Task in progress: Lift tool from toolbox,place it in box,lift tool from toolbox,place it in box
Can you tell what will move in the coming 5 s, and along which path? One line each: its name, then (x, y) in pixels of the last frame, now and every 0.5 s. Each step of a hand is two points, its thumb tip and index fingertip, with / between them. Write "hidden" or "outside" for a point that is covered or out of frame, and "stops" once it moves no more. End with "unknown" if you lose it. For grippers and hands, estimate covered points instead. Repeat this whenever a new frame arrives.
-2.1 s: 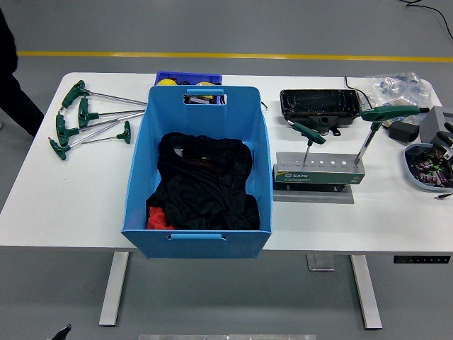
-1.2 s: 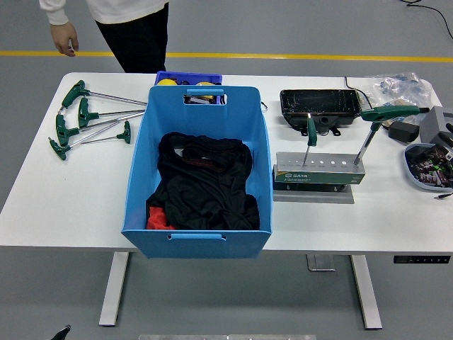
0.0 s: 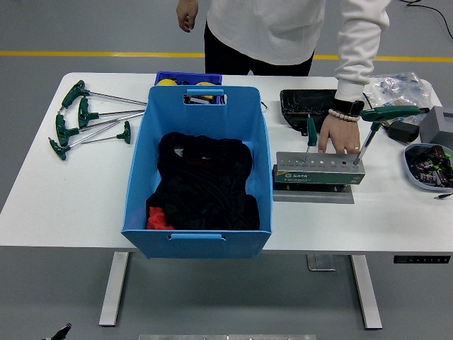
large green T-handle hex key: (384, 122) (384, 123) (384, 123) (384, 123) (384, 123) (384, 123) (384, 123) (384, 124) (383, 123) (382, 116) (382, 103)
small green T-handle hex key: (310, 138) (310, 138) (310, 138) (310, 138) (310, 138) (310, 138) (310, 138) (310, 138) (308, 140) (306, 143) (300, 143)
green and grey metal tool rack: (318, 176) (318, 176) (318, 176) (318, 176) (318, 176) (318, 176) (318, 176) (317, 177) (315, 178) (312, 181) (308, 181)
right robot hand: outside (420, 105)/(437, 80) (381, 123)/(401, 61) (367, 130)/(379, 84) (360, 133)/(372, 106) (357, 135)/(382, 105) (357, 132)/(383, 104) (354, 132)/(382, 105) (354, 130)/(382, 104) (355, 120)/(384, 93) (358, 101)/(387, 75)
human hand on the left: (192, 27)/(188, 32) (193, 29)/(189, 34) (196, 33)/(193, 38) (198, 34)/(195, 39) (195, 28)/(192, 33) (196, 30)/(193, 35) (195, 32)/(192, 37) (195, 35)/(192, 40) (194, 39)/(191, 44) stops
human hand on the right: (321, 152)/(340, 160) (326, 153)/(342, 162) (327, 154)/(342, 162) (327, 154)/(341, 162) (326, 154)/(340, 162) (329, 154)/(339, 162) (328, 153)/(339, 162) (325, 153)/(340, 162) (320, 151)/(335, 160) (303, 144)/(321, 161) (300, 143)/(317, 161)

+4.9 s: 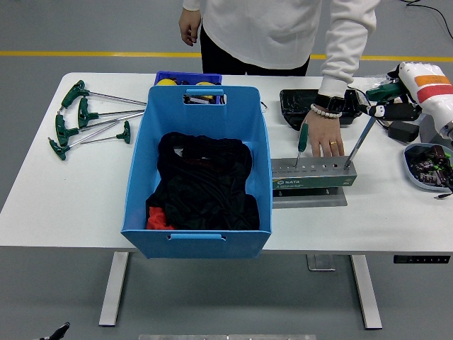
large green T-handle hex key: (382, 107) (380, 88) (369, 60) (299, 72) (251, 118) (225, 145) (225, 149) (224, 154) stops
right robot hand: (357, 107)/(386, 79) (361, 79)/(390, 59) (350, 49)/(381, 26) (276, 65)/(307, 39) (236, 117)/(251, 86) (214, 153)/(223, 120) (202, 156)/(185, 94) (225, 143)/(212, 80) (252, 154)/(256, 120) (272, 162)/(280, 137) (281, 167)/(292, 145)
human hand on the left: (195, 41)/(192, 46) (197, 40)/(194, 45) (196, 39)/(193, 44) (197, 38)/(194, 43) (197, 34)/(195, 40) (199, 34)/(196, 40) (198, 35)/(196, 40) (198, 35)/(195, 40) (197, 34)/(195, 40) (198, 33)/(195, 38) (197, 30)/(194, 36)
human hand on the right: (301, 144)/(318, 161) (298, 140)/(311, 161) (290, 146)/(303, 161) (294, 147)/(308, 159) (287, 151)/(298, 160) stops

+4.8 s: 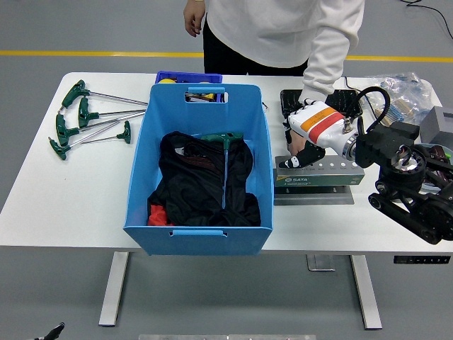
small green T-handle hex key: (309, 141) (309, 141) (311, 142) (311, 142) (313, 144) (314, 141) (314, 137) (314, 127) (307, 106) (275, 101) (223, 150)
right robot hand: (279, 165)/(288, 142) (285, 170)/(298, 149) (293, 168)/(305, 145) (294, 170)/(306, 144) (294, 169)/(308, 142) (294, 164)/(309, 137) (294, 158)/(309, 130) (294, 144)/(310, 119) (285, 120)/(299, 95) (246, 119)/(263, 86) (219, 173)/(212, 137)
human hand on the right: (289, 150)/(297, 161) (289, 150)/(296, 161) (291, 151)/(298, 161) (293, 151)/(299, 161) (292, 151)/(300, 160) (290, 149)/(300, 158) (287, 147)/(299, 155) (285, 140)/(298, 152) (282, 140)/(295, 155) (239, 44)/(241, 59) (170, 53)/(166, 60)

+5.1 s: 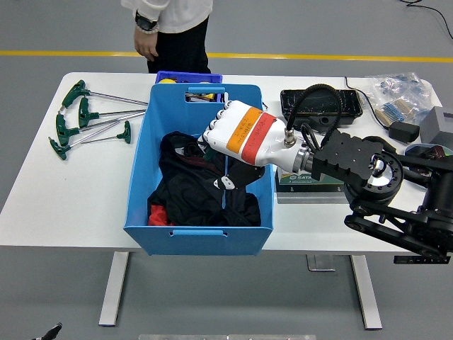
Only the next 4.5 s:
small green T-handle hex key: (213, 160) (210, 215) stops
right robot hand: (214, 183)/(202, 147) (215, 191)/(176, 137) (241, 171)/(211, 113) (307, 116)/(308, 76) (389, 82)/(385, 70) (435, 83)/(418, 85) (443, 90)/(423, 93) (444, 91)/(422, 95) (449, 104)/(426, 94) (452, 113)/(429, 94)
human hand on the right: (156, 55)/(151, 60) (97, 62)/(88, 67) outside outside outside outside outside outside outside outside

